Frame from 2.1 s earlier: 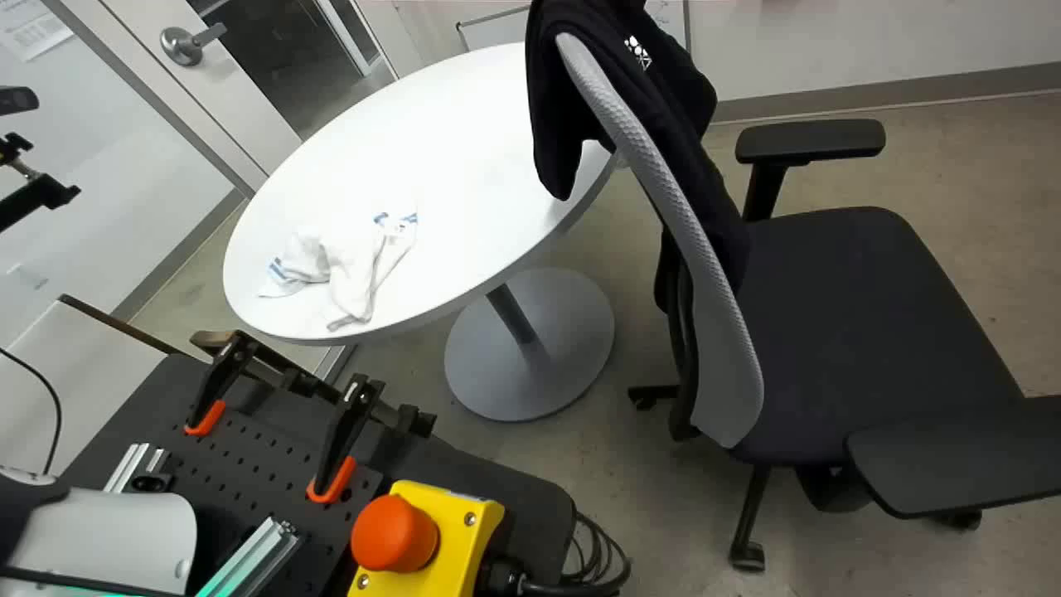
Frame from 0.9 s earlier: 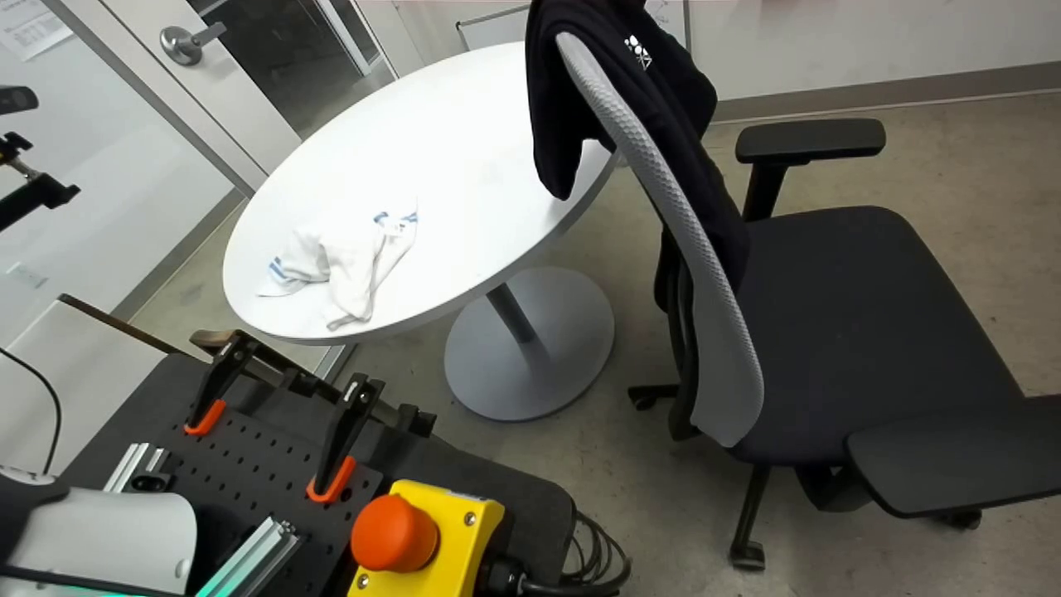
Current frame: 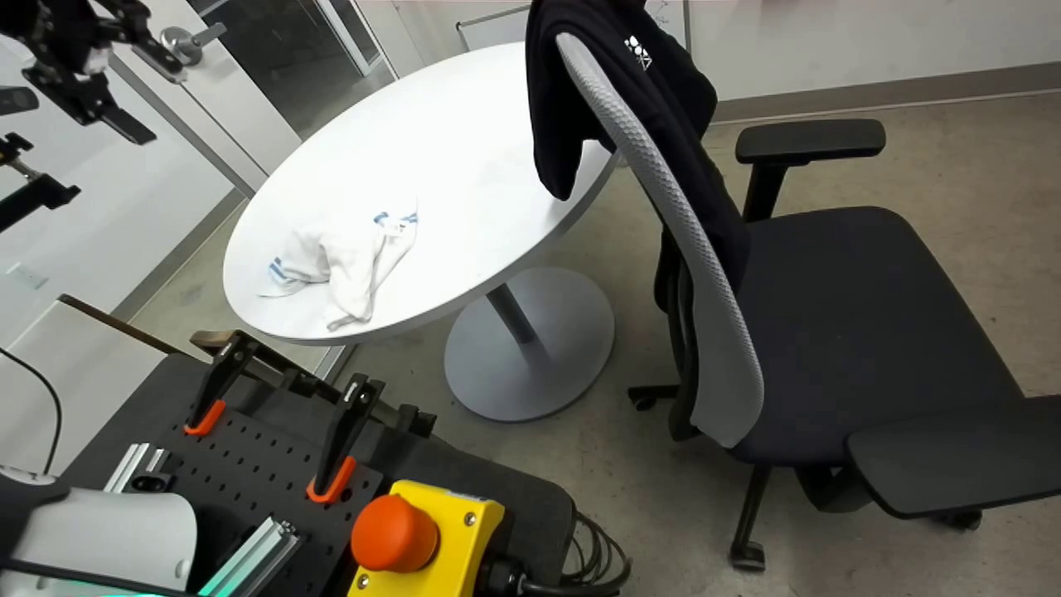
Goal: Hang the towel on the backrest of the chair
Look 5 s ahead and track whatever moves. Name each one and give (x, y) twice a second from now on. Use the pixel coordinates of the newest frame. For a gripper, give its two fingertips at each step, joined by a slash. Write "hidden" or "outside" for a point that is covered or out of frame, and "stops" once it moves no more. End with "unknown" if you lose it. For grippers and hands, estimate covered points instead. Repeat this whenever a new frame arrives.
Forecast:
white towel with blue stripes: (343, 262) (343, 262) (343, 262) (343, 262) (343, 262) (343, 262) (343, 262) (344, 263) (344, 257) (325, 222) (295, 168)
gripper: (183, 79)/(155, 137) (233, 138)/(200, 181) (243, 145)/(210, 187) (288, 165)/(259, 211) (331, 206)/(291, 241) (371, 221)/(329, 256) (372, 236)/(332, 267) (365, 251)/(347, 264) (356, 246)/(354, 248) (313, 190)/(312, 192) (254, 116)/(252, 119)

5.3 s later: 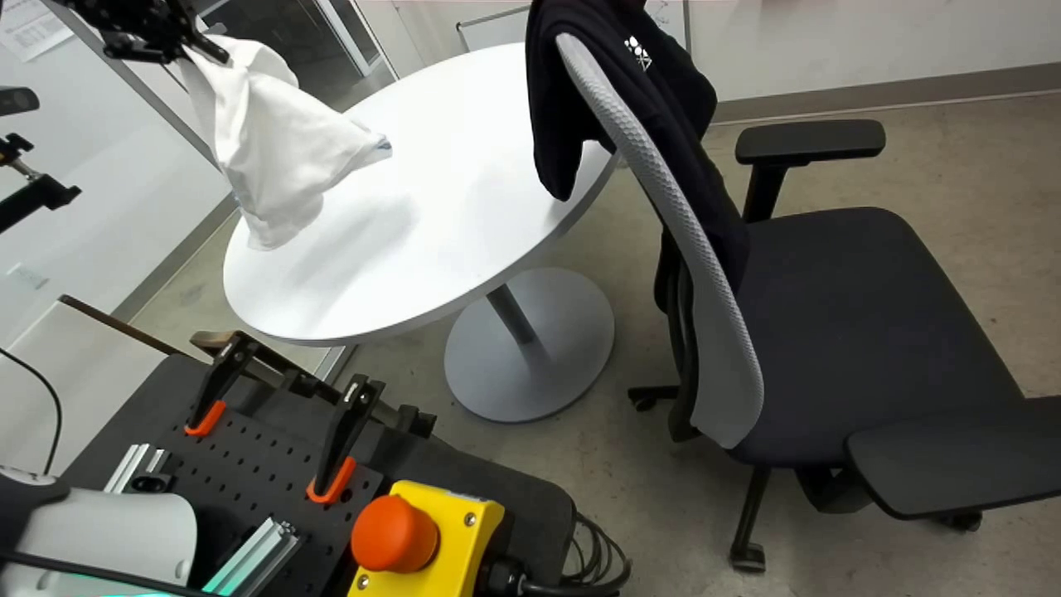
white towel with blue stripes: (279, 139) (298, 106) (318, 70) (340, 26) (385, 20) (430, 14) (474, 13) (539, 30) (550, 30) (556, 28) (561, 27)
gripper: (231, 65)/(229, 67) outside outside outside outside outside outside outside outside outside outside

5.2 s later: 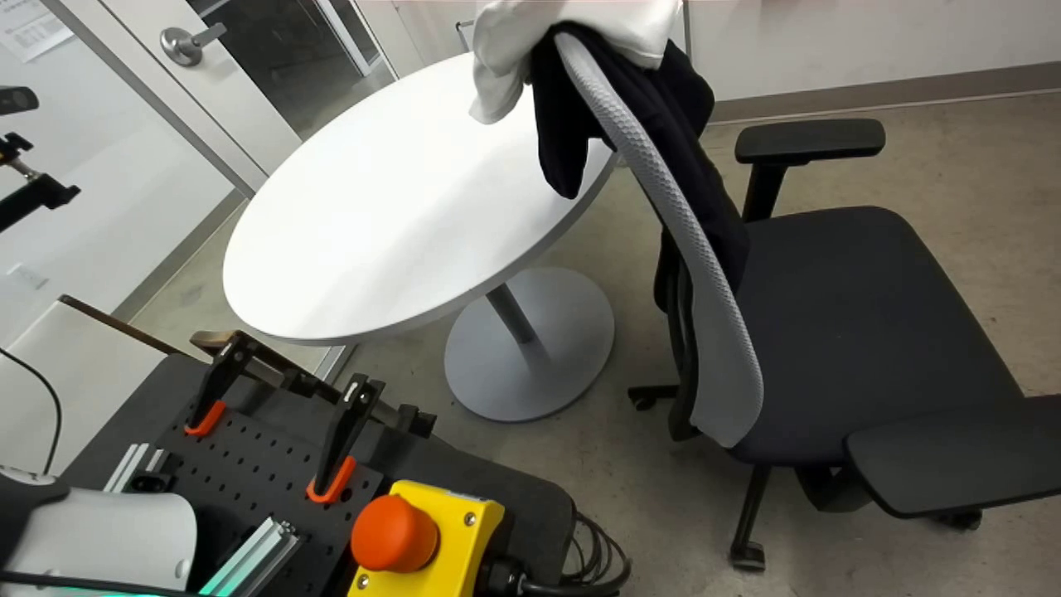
gripper: outside outside outside outside outside outside outside outside outside outside (703, 5)/(703, 6)

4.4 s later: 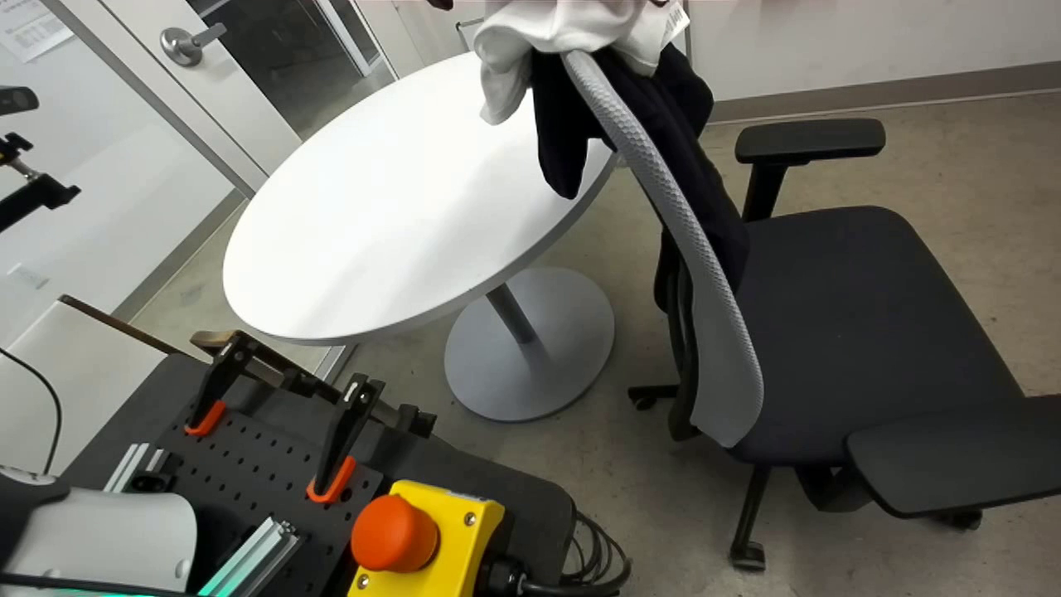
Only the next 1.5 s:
gripper: outside outside (701, 31)/(701, 32) outside

